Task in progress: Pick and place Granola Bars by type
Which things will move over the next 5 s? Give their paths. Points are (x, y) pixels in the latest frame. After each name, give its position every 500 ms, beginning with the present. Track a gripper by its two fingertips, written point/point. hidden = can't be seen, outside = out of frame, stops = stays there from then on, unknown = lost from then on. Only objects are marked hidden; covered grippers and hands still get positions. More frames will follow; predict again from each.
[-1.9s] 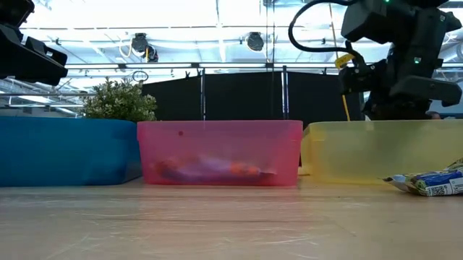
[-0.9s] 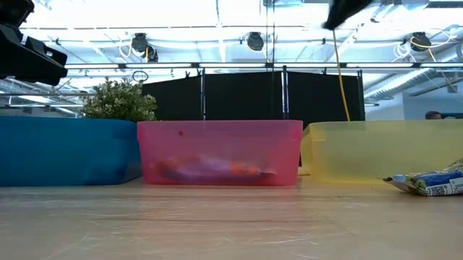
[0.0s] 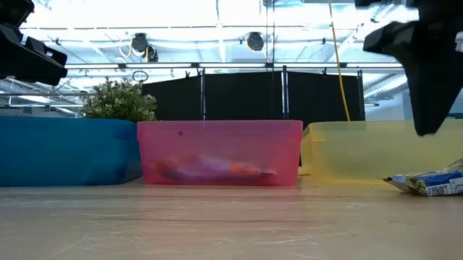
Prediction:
blue and green wrapped granola bar: (443, 181) (443, 181) (450, 183) (459, 181) (420, 120) (351, 72) hidden hidden hidden hidden hidden
robot's left gripper: (65, 71)/(59, 70) (64, 72)/(59, 71) (64, 73)/(59, 71) (64, 72)/(59, 71) (64, 72)/(59, 71) (65, 71)/(59, 70) (66, 64)/(60, 62) (66, 59)/(61, 56) (84, 65)/(80, 64) (90, 34)/(89, 33) (94, 25)/(93, 25)
robot's right gripper: outside/(438, 136) outside/(436, 146) outside outside outside (341, 75)/(339, 75) (376, 153)/(374, 152) (384, 163)/(378, 160) (374, 139)/(367, 138) (355, 87)/(351, 89) (342, 75)/(342, 75)

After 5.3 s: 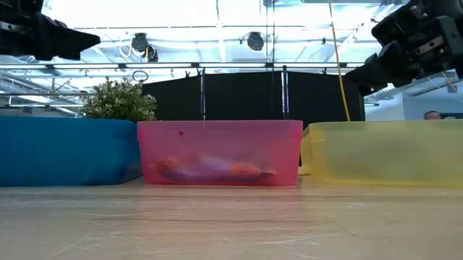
robot's left gripper: (99, 38)/(99, 38) (103, 35)/(103, 35) (101, 30)/(101, 30) (101, 36)/(101, 36) (99, 43)/(99, 43) (105, 52)/(104, 52) stops
robot's right gripper: (349, 71)/(348, 71) (356, 66)/(356, 66) (368, 68)/(368, 68) (382, 52)/(382, 52) (381, 62)/(381, 62) stops

